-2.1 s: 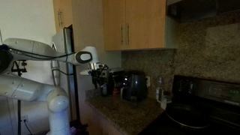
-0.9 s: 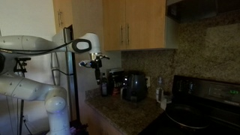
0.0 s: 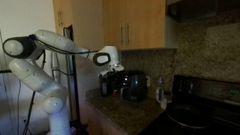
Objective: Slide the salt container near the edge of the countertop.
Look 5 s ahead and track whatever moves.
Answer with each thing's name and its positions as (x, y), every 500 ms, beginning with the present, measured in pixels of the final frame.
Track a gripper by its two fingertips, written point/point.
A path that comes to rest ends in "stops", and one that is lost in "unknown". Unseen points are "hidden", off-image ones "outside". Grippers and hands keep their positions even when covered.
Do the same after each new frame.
gripper: (118, 94)/(121, 88) (133, 92)/(137, 87) (135, 94)/(141, 89) (145, 93)/(152, 88) (147, 93)/(154, 88) (155, 90)/(163, 85) (156, 89)/(164, 85) (160, 92)/(168, 88) (162, 92)/(170, 88) (161, 93)/(170, 89) (161, 94)/(170, 91)

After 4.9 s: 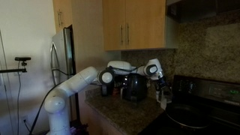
clear salt container: (166, 101) (166, 101) (166, 101) (166, 101) (166, 101) (166, 101) (164, 103) (163, 103) (161, 104) (157, 105) (153, 106)
gripper: (162, 94)/(170, 91) (161, 94)/(170, 92) (161, 95)/(169, 91) (161, 96)/(167, 92) (161, 96)/(168, 92) (162, 96)/(169, 92) (161, 100)/(168, 98) (162, 100)/(169, 98) (160, 101)/(166, 99) (159, 102)/(164, 100) (155, 102)/(158, 100)

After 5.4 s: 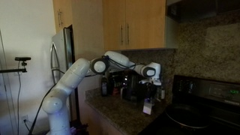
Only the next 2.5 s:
clear salt container: (149, 106) (145, 106) (142, 106) (139, 107) stops
gripper: (150, 102)/(153, 100) (148, 102)/(151, 99) (143, 103)/(145, 99) (140, 104)/(142, 99) (140, 104)/(142, 98) (143, 93)/(145, 88)

